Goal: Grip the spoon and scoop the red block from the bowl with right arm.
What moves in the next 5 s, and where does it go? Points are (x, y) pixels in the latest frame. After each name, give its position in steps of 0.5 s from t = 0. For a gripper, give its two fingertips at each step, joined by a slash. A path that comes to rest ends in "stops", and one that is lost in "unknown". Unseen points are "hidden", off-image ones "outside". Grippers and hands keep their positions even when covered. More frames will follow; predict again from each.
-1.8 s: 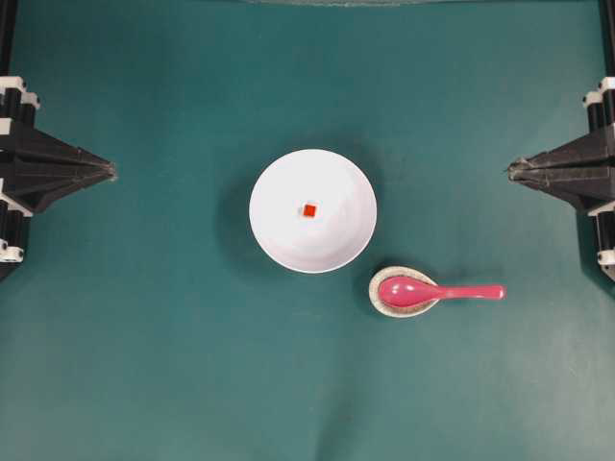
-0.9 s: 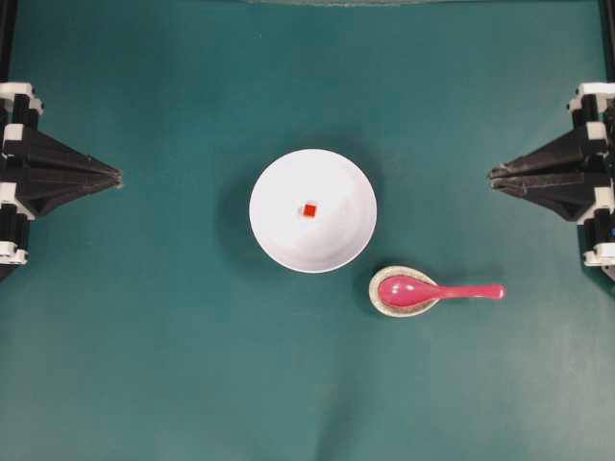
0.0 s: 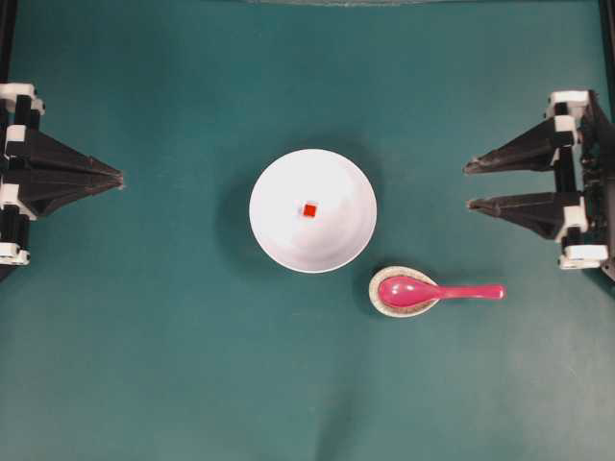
robot's right gripper: (476, 219)/(472, 154) (454, 228)/(453, 170) (468, 263)/(463, 208) (464, 296)/(459, 244) (456, 310)/(456, 259) (456, 312)/(456, 262) (457, 314)/(457, 265) (457, 314)/(457, 265) (456, 308)/(456, 272) (456, 306)/(456, 274) (456, 311)/(455, 278)

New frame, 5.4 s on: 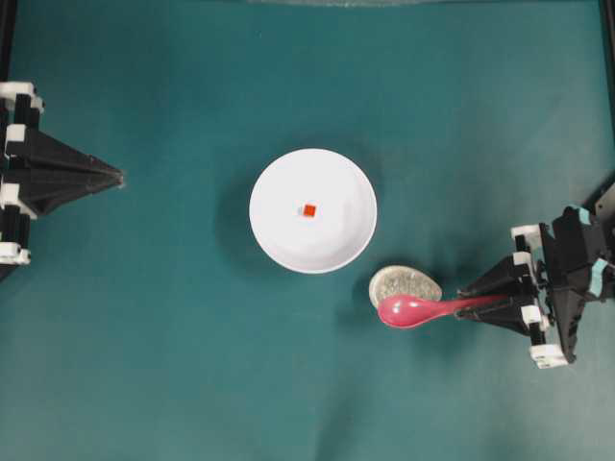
pink spoon: (433, 307) (420, 269) (393, 222) (366, 204) (344, 207) (353, 201) (356, 200) (350, 203) (368, 205) (401, 210) (427, 223)
robot's right gripper: (462, 319)/(460, 285) (458, 280)/(457, 247) (424, 229)/(427, 196) (396, 207)/(401, 176) (366, 212)/(372, 181) (374, 196)/(383, 165) (368, 200)/(377, 170) (361, 200)/(370, 171) (357, 191)/(364, 162) (410, 191)/(415, 167) (466, 219)/(472, 195)

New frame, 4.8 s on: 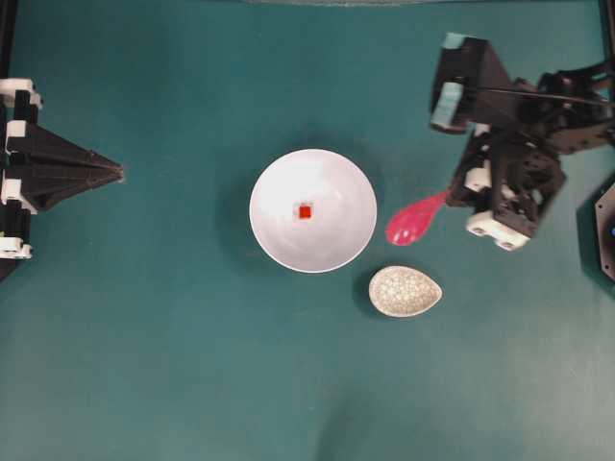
pink spoon: (423, 212) (435, 242) (432, 261) (429, 275) (430, 278) (428, 281) (417, 290) (430, 292) stops
robot's right gripper: (448, 208)/(454, 184) (475, 241)/(481, 218) (450, 263)/(456, 242) (446, 277)/(453, 257) (445, 298)/(460, 249) (459, 311)/(468, 255) (477, 320)/(483, 263) (480, 312)/(482, 253) (459, 322)/(455, 264) (459, 317)/(453, 262) (446, 292)/(444, 237)

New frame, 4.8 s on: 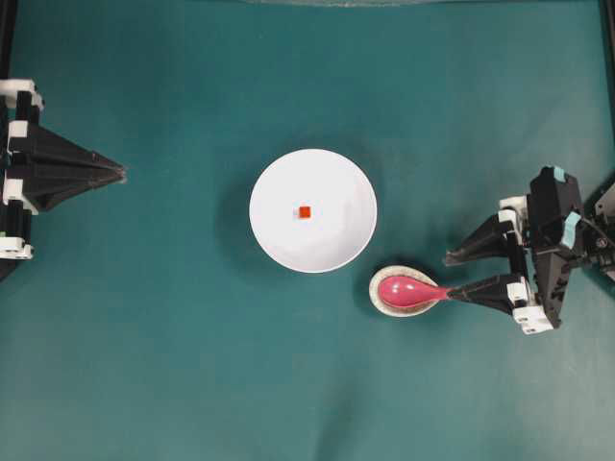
pink spoon: (434, 292) (434, 292) (434, 292) (434, 292) (434, 292) (434, 292) (434, 292) (434, 292) (434, 293) (429, 284) (422, 269)
robot's right gripper: (452, 301)/(449, 248) (447, 287)/(445, 230) (451, 299)/(450, 241) (456, 312)/(453, 255) (453, 319)/(451, 263) (452, 313)/(451, 260) (452, 311)/(451, 265) (452, 314)/(451, 268) (451, 310)/(450, 274) (453, 311)/(452, 278) (455, 300)/(453, 267)

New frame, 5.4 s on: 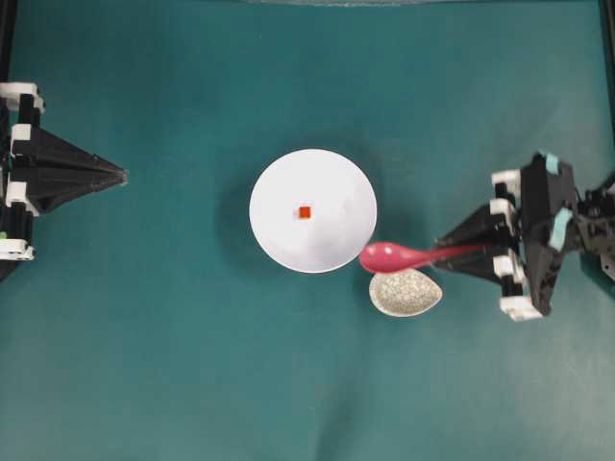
pink spoon: (416, 255) (398, 222) (383, 194) (366, 196) (354, 210) (346, 215) (343, 216) (339, 215) (325, 204) (312, 196) (306, 196)
small red block: (305, 212) (305, 212) (305, 212) (305, 212) (305, 212) (305, 212) (305, 212) (303, 211) (291, 205) (278, 201) (273, 200)
robot's right gripper: (438, 271)/(438, 235) (426, 236)/(426, 199) (413, 206)/(415, 169) (394, 203)/(398, 168) (373, 220)/(373, 184) (362, 221)/(362, 186) (359, 222)/(361, 189) (358, 222)/(361, 189) (338, 208)/(342, 175) (323, 198)/(330, 166) (314, 199)/(321, 167)

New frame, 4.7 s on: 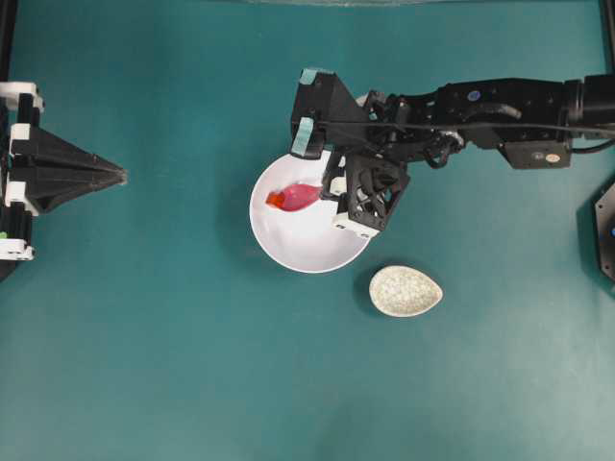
pink spoon: (308, 195) (305, 196) (300, 200) (291, 194) (291, 192) (295, 189) (309, 184) (339, 189) (360, 192) (360, 188) (359, 186)
small red block: (275, 200) (272, 201) (265, 198) (262, 194) (262, 192) (262, 188) (267, 182) (293, 187) (312, 190) (310, 185) (309, 182)
robot's right gripper: (321, 199)/(329, 168) (313, 199)/(321, 167) (312, 204)/(319, 171) (305, 200)/(312, 166) (304, 198)/(312, 165) (311, 198)/(318, 164) (323, 197)/(329, 161) (361, 211)/(365, 173) (380, 210)/(383, 170) (381, 203)/(383, 162) (380, 202)/(383, 161)

